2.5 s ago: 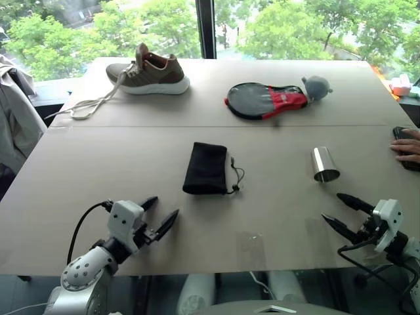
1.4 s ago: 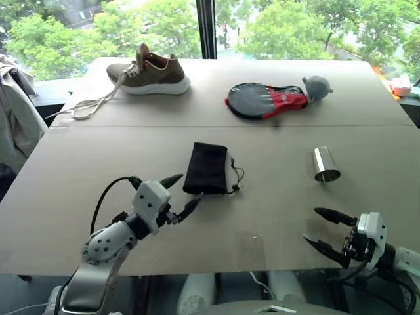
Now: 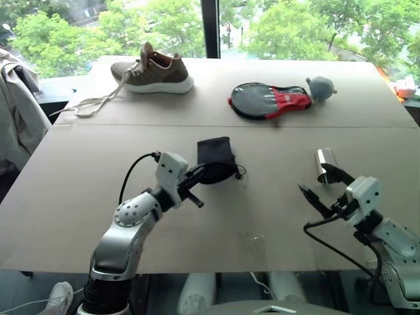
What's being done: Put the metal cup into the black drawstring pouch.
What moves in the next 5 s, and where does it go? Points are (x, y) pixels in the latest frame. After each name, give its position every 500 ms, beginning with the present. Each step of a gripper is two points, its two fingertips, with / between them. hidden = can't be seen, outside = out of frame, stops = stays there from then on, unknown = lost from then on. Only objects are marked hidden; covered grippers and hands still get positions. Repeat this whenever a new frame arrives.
black drawstring pouch: (216, 161) (218, 158) (218, 158) (221, 157) (225, 156) (228, 154) (232, 152) (232, 142) (235, 150) (233, 144) (231, 147)
metal cup: (325, 165) (323, 163) (320, 161) (301, 151) (282, 156) (262, 160) (245, 162) hidden hidden hidden hidden
left gripper: (205, 166)/(207, 169) (207, 161)/(209, 163) (207, 159)/(209, 162) (209, 156)/(211, 159) (221, 159)/(223, 162) (233, 162)/(235, 164) (245, 162)/(247, 165) (253, 161)/(255, 164) (253, 157)/(256, 160) (232, 138)/(235, 141) (222, 138)/(225, 141)
right gripper: (321, 164)/(298, 184) (334, 159)/(315, 173) (331, 163)/(321, 170) (316, 158)/(313, 161) (296, 161)/(293, 164) (276, 163)/(274, 166) (259, 161)/(256, 164) (249, 150)/(247, 153) (249, 142)/(246, 146) (268, 148)/(258, 163) (261, 135)/(250, 152)

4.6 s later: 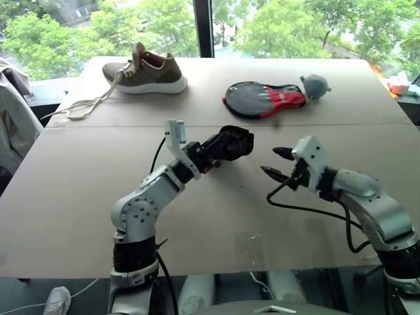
black drawstring pouch: (233, 143) (231, 148) (230, 153) (232, 152) (247, 144) (240, 139) (224, 142) (220, 136) (224, 138) (220, 138) (216, 133)
left gripper: (228, 134)/(230, 137) (221, 140)/(224, 143) (218, 147)/(220, 150) (216, 147)/(218, 149) (212, 134)/(217, 137) (217, 104)/(228, 105) (236, 81)/(246, 82) (231, 85)/(241, 85) (229, 92)/(241, 95) (232, 90)/(239, 94) (229, 88)/(243, 97)
right gripper: (272, 150)/(260, 167) (259, 134)/(249, 152) (248, 131)/(242, 148) (252, 125)/(250, 128) (264, 82)/(261, 85) (245, 63)/(242, 67) (222, 63)/(219, 68) stops

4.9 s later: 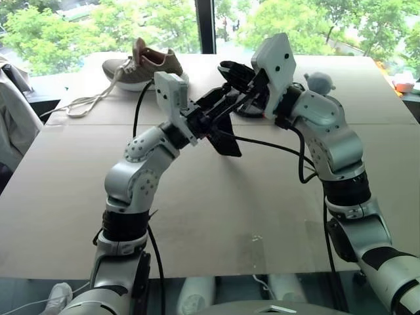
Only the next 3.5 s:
black drawstring pouch: (222, 131) (221, 135) (228, 137) (231, 139) (232, 142) (277, 108) (218, 140) (241, 163)
left gripper: (227, 87)/(239, 96) (231, 90)/(242, 97) (233, 92)/(241, 97) (234, 99)/(239, 102) (236, 111)/(241, 114) (217, 138)/(233, 152) (160, 94)/(179, 100) (156, 138)/(173, 144)
right gripper: (221, 62)/(218, 68) (222, 65)/(219, 70) (223, 68)/(220, 73) (230, 54)/(227, 59) (263, 9)/(259, 10) (282, 0)/(279, 0) (258, 0)/(255, 0) (299, 157)/(286, 165)

